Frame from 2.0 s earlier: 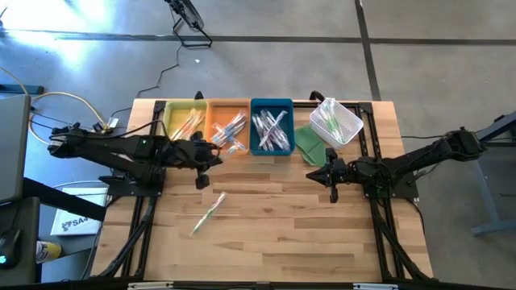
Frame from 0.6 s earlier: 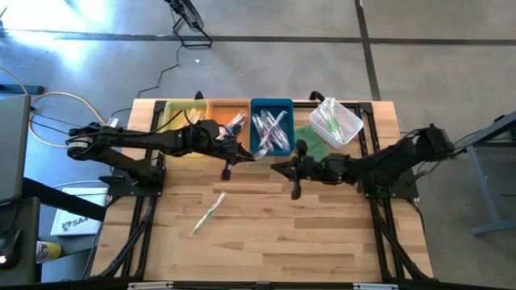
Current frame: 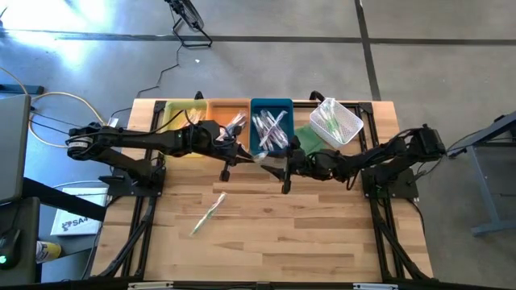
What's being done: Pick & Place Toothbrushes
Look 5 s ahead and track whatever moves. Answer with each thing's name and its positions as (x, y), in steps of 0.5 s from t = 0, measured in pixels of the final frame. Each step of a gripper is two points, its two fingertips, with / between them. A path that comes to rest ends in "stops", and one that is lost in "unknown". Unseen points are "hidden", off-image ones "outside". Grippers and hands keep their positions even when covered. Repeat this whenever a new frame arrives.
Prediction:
wrapped green toothbrush: (258, 158) (258, 157) (259, 155) (262, 156) (265, 156) (266, 156) (265, 156) (266, 156) (296, 131) (332, 118) (349, 115)
robot's left gripper: (256, 160)/(256, 160) (257, 159)/(256, 160) (258, 158)/(258, 158) (263, 162)/(263, 162) (263, 161)/(263, 162) (263, 161)/(263, 163) (264, 157)/(262, 167) (263, 158)/(260, 167) (247, 156)/(246, 165) (229, 154)/(228, 164) (227, 153)/(226, 163)
robot's right gripper: (262, 165)/(264, 155) (262, 164)/(264, 153) (260, 164)/(261, 153) (260, 163)/(262, 152) (260, 160)/(261, 157) (260, 159)/(260, 158) (260, 159)/(260, 158) (263, 154)/(263, 154) (289, 133)/(289, 132) (331, 120)/(332, 119) (344, 113)/(344, 113)

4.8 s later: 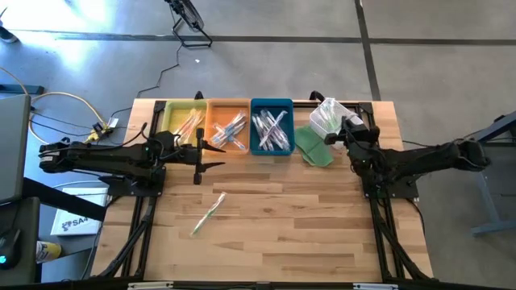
robot's left gripper: (226, 152)/(226, 162) (227, 153)/(226, 163) (226, 153)/(226, 163) (226, 153)/(226, 163) (226, 154)/(225, 164) (226, 154)/(226, 164) (226, 154)/(226, 164) (224, 174)/(222, 184) (220, 191)/(219, 200) (208, 194)/(210, 203) (208, 211)/(210, 219)
robot's right gripper: (342, 117)/(343, 117) (344, 113)/(344, 113) (342, 118)/(344, 118) (342, 111)/(349, 111) (312, 122)/(314, 118) (302, 140)/(302, 137) (295, 153)/(295, 152) (294, 158)/(294, 158) stops

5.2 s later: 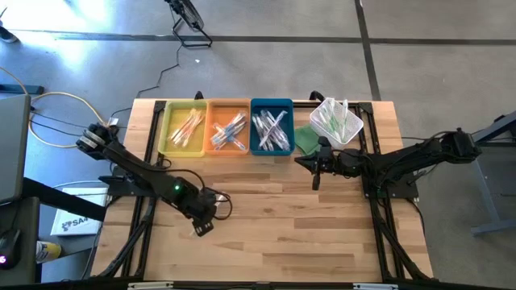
wrapped green toothbrush: (208, 213) (208, 213) (208, 213) (208, 213) (208, 214) (209, 214) (222, 208) (241, 190) (258, 167) (269, 151) (269, 148)
robot's left gripper: (202, 214)/(206, 222) (199, 221)/(205, 227) (199, 221)/(204, 227) (200, 221)/(205, 227) (200, 223)/(202, 225) (201, 225)/(202, 226) (213, 218)/(213, 218) (233, 195)/(233, 196) (262, 172)/(262, 173) (272, 155)/(271, 156) (271, 153)/(271, 154)
robot's right gripper: (294, 160)/(295, 159) (295, 160)/(295, 160) (295, 160)/(295, 160) (295, 161)/(295, 160) (295, 161)/(295, 161) (295, 161)/(295, 161) (295, 161)/(295, 161) (294, 168)/(294, 167) (295, 167)/(295, 167) (294, 154)/(294, 150) (272, 156)/(274, 147)

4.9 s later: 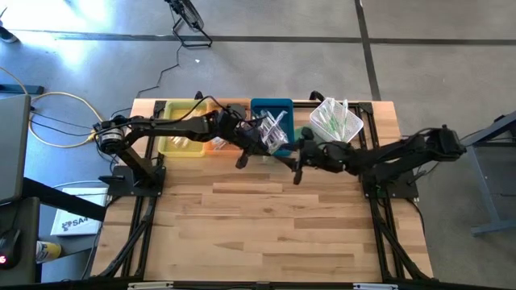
wrapped green toothbrush: (269, 148) (270, 148) (270, 149) (270, 149) (291, 136) (312, 123) (329, 114) (338, 113) (334, 114) (331, 115) (329, 115)
robot's left gripper: (271, 153)/(271, 154) (271, 153)/(271, 154) (271, 153)/(271, 154) (273, 149)/(270, 158) (274, 148)/(269, 159) (267, 150)/(263, 160) (257, 149)/(253, 159) stops
robot's right gripper: (276, 155)/(278, 146) (270, 153)/(271, 148) (270, 150)/(271, 149) (270, 150)/(270, 149) (273, 148)/(273, 147) (294, 134)/(295, 133) (323, 114)/(324, 114) (339, 116)/(340, 115) (339, 121)/(340, 121) (331, 115)/(336, 113) (311, 122)/(313, 120)

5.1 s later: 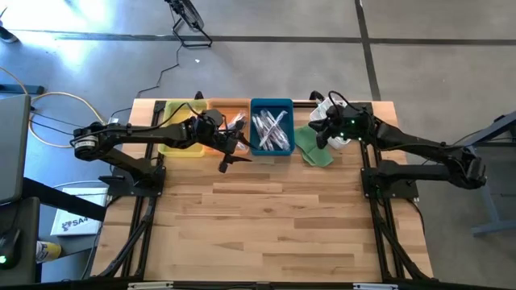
robot's left gripper: (256, 149)/(252, 160) (256, 149)/(252, 160) (257, 149)/(253, 160) (260, 142)/(257, 153) (247, 149)/(247, 150) (235, 150)/(235, 150) (217, 153)/(217, 153) (205, 148)/(205, 148) (199, 145)/(199, 145) (203, 147)/(203, 147) (204, 148)/(204, 148)
robot's right gripper: (309, 124)/(310, 123) (299, 129)/(299, 129) (292, 140)/(292, 140) (282, 148)/(282, 148) (285, 155)/(285, 155) (296, 150)/(296, 150) (301, 148)/(301, 148) (303, 149)/(303, 149) (311, 145)/(311, 145) (319, 141)/(319, 141) (337, 136)/(337, 136)

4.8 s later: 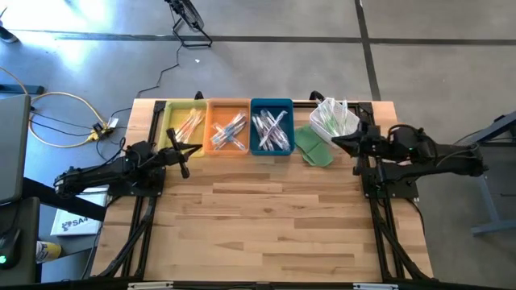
robot's right gripper: (330, 140)/(330, 139) (346, 134)/(346, 134) (358, 133)/(358, 133) (353, 136)/(353, 136) (327, 153)/(327, 153) stops

